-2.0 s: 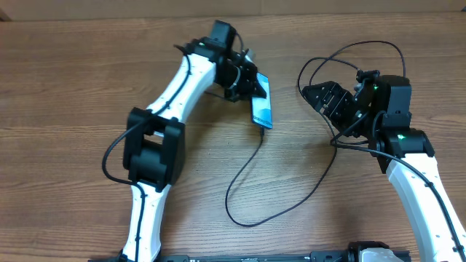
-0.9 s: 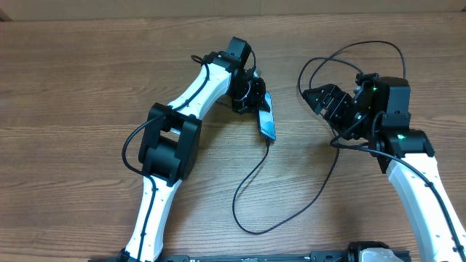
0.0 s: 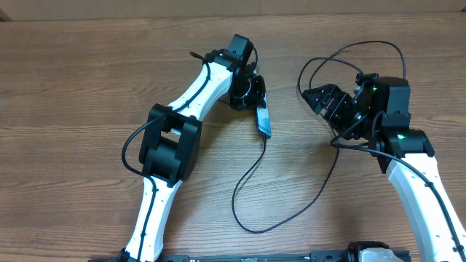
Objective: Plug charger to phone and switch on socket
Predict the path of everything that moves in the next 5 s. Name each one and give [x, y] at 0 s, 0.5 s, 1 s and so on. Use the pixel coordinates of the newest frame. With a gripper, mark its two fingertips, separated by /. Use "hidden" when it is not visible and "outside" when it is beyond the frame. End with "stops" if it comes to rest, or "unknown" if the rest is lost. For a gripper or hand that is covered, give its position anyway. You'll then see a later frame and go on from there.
robot's left gripper: [263, 105]/[263, 105] [257, 108]/[261, 106] [251, 112]/[260, 108] [247, 112]/[263, 107] [237, 114]/[266, 104] [214, 110]/[243, 100] [183, 85]/[221, 77] [175, 90]/[214, 84] [173, 91]/[213, 84] [168, 95]/[208, 89] [167, 96]/[207, 90]
robot's right gripper: [305, 95]/[325, 114] [305, 95]/[325, 114] [305, 95]/[325, 114] [305, 95]/[325, 114] [305, 95]/[325, 114] [305, 96]/[325, 115] [305, 100]/[325, 120] [342, 98]/[356, 122] [399, 76]/[416, 103] [403, 82]/[422, 106] [398, 82]/[417, 106]

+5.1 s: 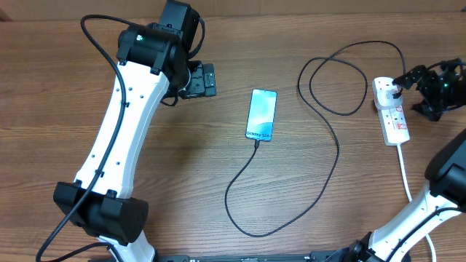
robot's right gripper: [394, 83]/[412, 106] [383, 81]/[402, 102] [380, 86]/[400, 107] [380, 86]/[399, 106] [378, 87]/[398, 107] [377, 87]/[397, 107] [375, 87]/[395, 107] [389, 92]/[406, 117] [399, 93]/[417, 119] [411, 87]/[432, 117] [411, 87]/[432, 117]

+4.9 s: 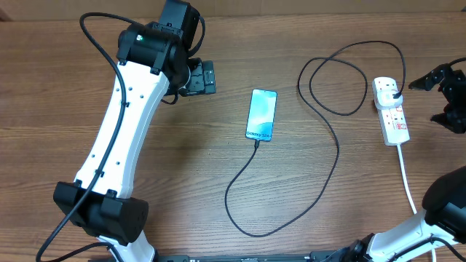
robot's left gripper: [166, 92]/[206, 87] [166, 92]/[206, 87] [166, 92]/[206, 87] [162, 78]/[204, 72] [148, 65]/[193, 58] [119, 80]/[160, 76] [104, 125]/[144, 126] [106, 144]/[142, 142] [119, 151]/[154, 146] [127, 154]/[164, 154] [127, 154]/[165, 154]

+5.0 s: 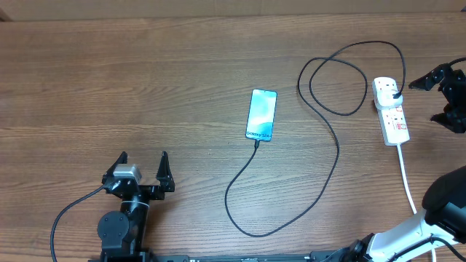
robot's right gripper: [412, 87]/[432, 117] [412, 87]/[433, 117] [412, 87]/[432, 117] [414, 83]/[435, 112] [418, 44]/[444, 68] [359, 34]/[395, 42] [336, 81]/[374, 77] [336, 123]/[373, 116] [335, 136]/[373, 130] [326, 148]/[361, 141] [325, 149]/[360, 145]

